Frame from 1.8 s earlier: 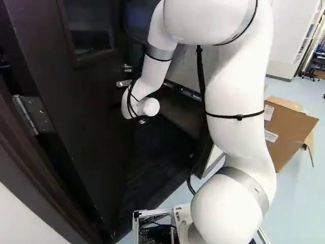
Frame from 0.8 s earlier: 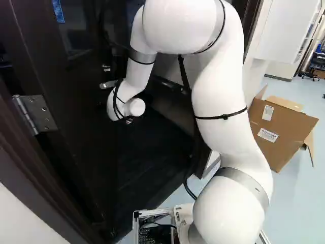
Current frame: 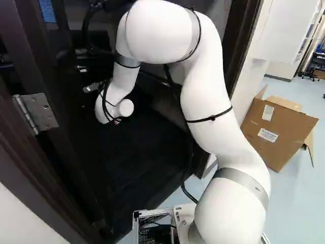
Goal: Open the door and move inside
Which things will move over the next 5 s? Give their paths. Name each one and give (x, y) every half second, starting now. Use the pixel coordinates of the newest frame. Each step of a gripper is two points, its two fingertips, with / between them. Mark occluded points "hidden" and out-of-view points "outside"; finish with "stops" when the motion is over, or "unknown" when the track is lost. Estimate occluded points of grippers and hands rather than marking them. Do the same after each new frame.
dark brown door: (59, 102) (54, 105) (50, 109) (47, 113) (45, 115) stops
robot's right gripper: (83, 107)/(103, 98) (75, 109)/(94, 98) (65, 111)/(85, 99) (53, 114)/(73, 102) (40, 118)/(61, 106) (43, 118)/(64, 106) (56, 112)/(78, 103) (64, 109)/(85, 101) (71, 106)/(91, 99) (84, 101)/(104, 96) (104, 97)/(123, 92)

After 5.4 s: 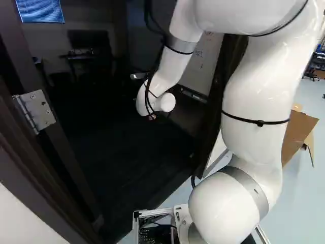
dark brown door: (45, 115) (45, 115) (45, 115) (45, 115) (45, 115) (45, 115) (43, 117) (39, 133) (38, 150) (43, 140) (49, 128)
robot's right gripper: (123, 96)/(142, 92) (144, 99)/(163, 96) (158, 104)/(178, 102) (165, 109)/(187, 107) (168, 111)/(190, 109) stops

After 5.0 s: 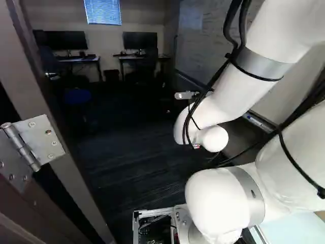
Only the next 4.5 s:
dark brown door: (49, 128) (48, 134) (39, 147) (33, 156) (31, 162) (29, 168) (26, 184) (23, 207) (18, 222) (12, 231)

